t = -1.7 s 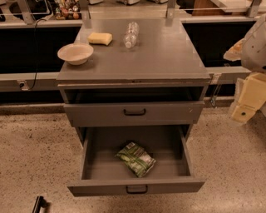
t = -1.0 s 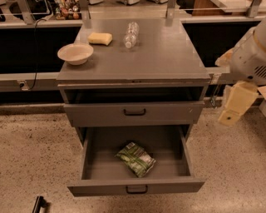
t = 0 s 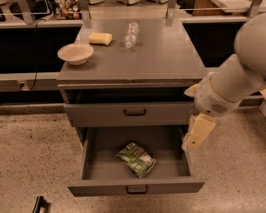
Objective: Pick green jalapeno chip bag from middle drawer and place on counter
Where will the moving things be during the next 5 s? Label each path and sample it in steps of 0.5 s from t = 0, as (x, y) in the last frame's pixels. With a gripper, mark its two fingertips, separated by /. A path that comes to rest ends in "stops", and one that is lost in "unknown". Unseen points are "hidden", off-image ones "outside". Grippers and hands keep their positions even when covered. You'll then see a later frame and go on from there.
robot gripper with yellow fingers: (186, 149)/(185, 93) (161, 169)/(164, 121) (149, 176)/(154, 131) (144, 177)/(149, 134) (139, 183)/(144, 141) (134, 189)/(139, 148) (138, 184)/(144, 145) (142, 176)/(151, 140) (142, 171)/(151, 139) (140, 167)/(148, 142) (138, 165)/(144, 146)

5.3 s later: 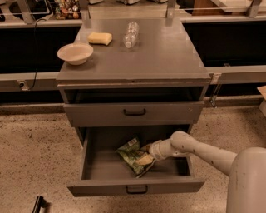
green jalapeno chip bag: (136, 157) (134, 153) (130, 151) (128, 147) (133, 129) (144, 105) (150, 87) (155, 65) (155, 57) (155, 48) (155, 41)
robot gripper with yellow fingers: (136, 163)/(141, 149) (136, 155)/(138, 149) (135, 154)/(136, 150) (135, 150)/(136, 145) (140, 132)/(142, 126) (151, 107)/(152, 101) (155, 87)/(157, 81) (158, 64)/(160, 59) (159, 55)/(161, 50) (158, 47)/(160, 42) (158, 40)/(160, 35)

